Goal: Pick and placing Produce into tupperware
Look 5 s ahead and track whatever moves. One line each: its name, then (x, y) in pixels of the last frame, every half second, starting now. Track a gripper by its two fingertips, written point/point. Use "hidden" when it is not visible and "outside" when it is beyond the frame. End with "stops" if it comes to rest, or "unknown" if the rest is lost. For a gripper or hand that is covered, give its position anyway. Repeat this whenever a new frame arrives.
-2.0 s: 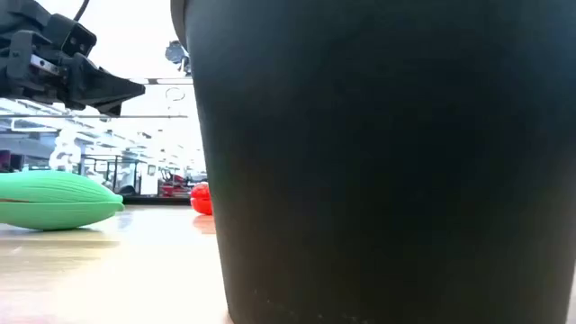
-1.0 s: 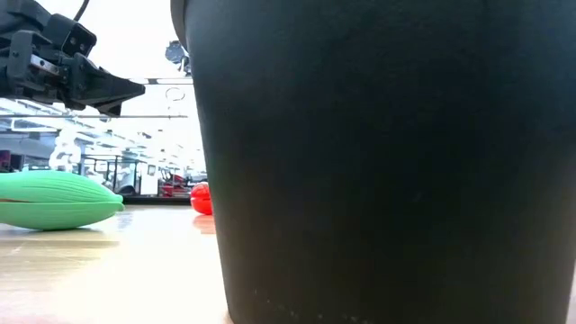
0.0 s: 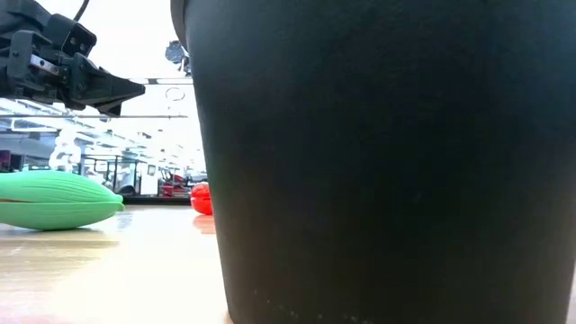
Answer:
robot's left gripper: (142, 90)/(140, 89) (142, 90)/(140, 89) (142, 89)/(140, 88) (144, 71)/(142, 69) (138, 64)/(135, 62) (138, 56)/(135, 54) (144, 45)/(124, 23) outside (146, 16)/outside (133, 58)/(120, 27) (104, 94)/(95, 65)

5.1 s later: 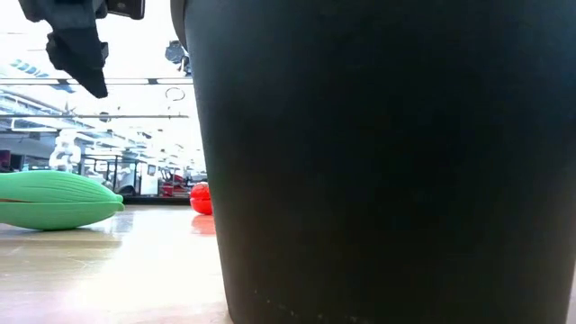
green toy corn cob: (51, 200) (51, 200) (51, 200) (51, 200) (51, 200) (51, 200) (51, 200) (52, 200) (67, 185) (129, 109) (150, 40)
robot's left gripper: (103, 96)/(96, 68) (79, 135)/(79, 121) (73, 158)/(69, 137) (75, 157)/(76, 135) (66, 186)/(63, 174) (71, 190)/(68, 176) (64, 215)/(52, 213) (64, 223)/(36, 225) (73, 216)/(53, 215) (146, 129)/(134, 117) (168, 58)/(153, 42)

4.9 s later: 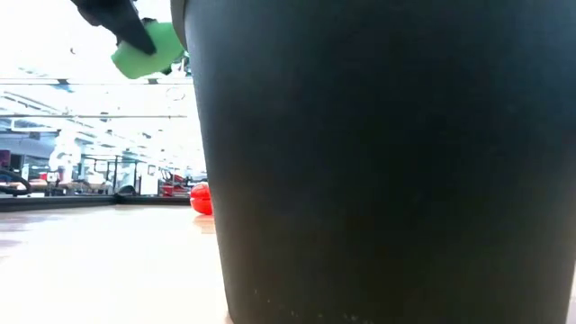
green toy corn cob: (150, 50) (149, 0) (122, 1) hidden (131, 1) (137, 22) (138, 49) (141, 34) hidden hidden hidden
robot's left gripper: (167, 72)/(152, 55) (168, 10)/outside outside outside outside (158, 38)/(144, 25) (157, 63)/(143, 53) (160, 52)/(148, 38) (168, 7)/outside outside (227, 10)/outside

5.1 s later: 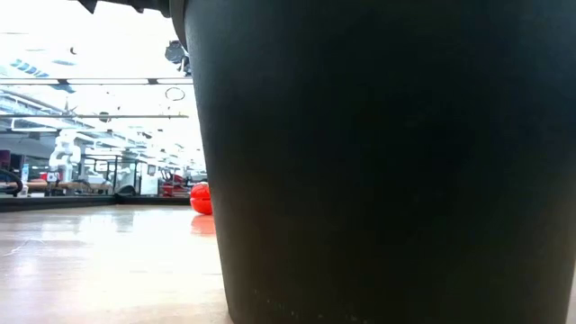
robot's left gripper: (234, 14)/outside (267, 45)/(261, 27) (289, 76)/(282, 59) (296, 83)/(287, 65) (322, 98)/(314, 82) (303, 150)/(285, 145) (308, 157)/(290, 153) (307, 159)/(279, 158) (302, 189)/(274, 190) (306, 185)/(276, 191) (305, 189)/(270, 202)

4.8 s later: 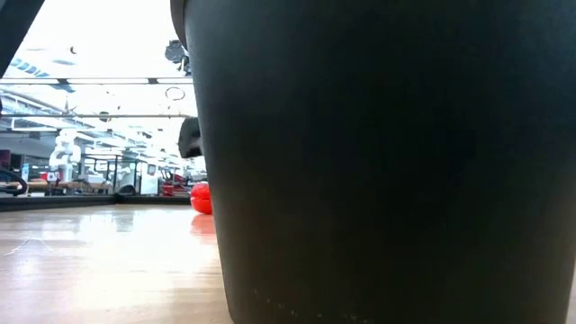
robot's left gripper: (307, 188)/(271, 199) (307, 189)/(271, 202) (303, 179)/(269, 191) (310, 154)/(277, 163) (292, 169)/(261, 174) (298, 151)/(281, 145) (294, 165)/(284, 160) (284, 185)/(270, 184) (282, 193)/(268, 193) stops

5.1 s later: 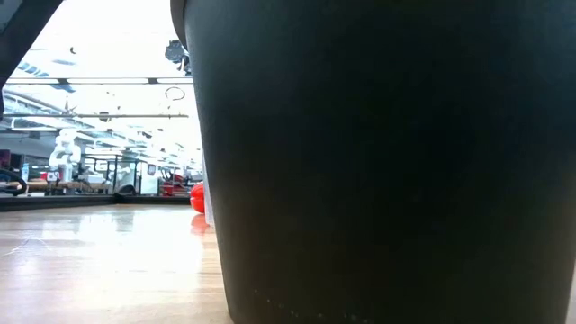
robot's left gripper: (283, 197)/(268, 198) (280, 210)/(264, 211) (280, 210)/(264, 211) (281, 211)/(261, 211) (279, 203)/(259, 204) (278, 191)/(258, 193) (294, 130)/(276, 125) (285, 125)/(282, 124) (266, 123)/(265, 123) (256, 60)/(256, 60) outside

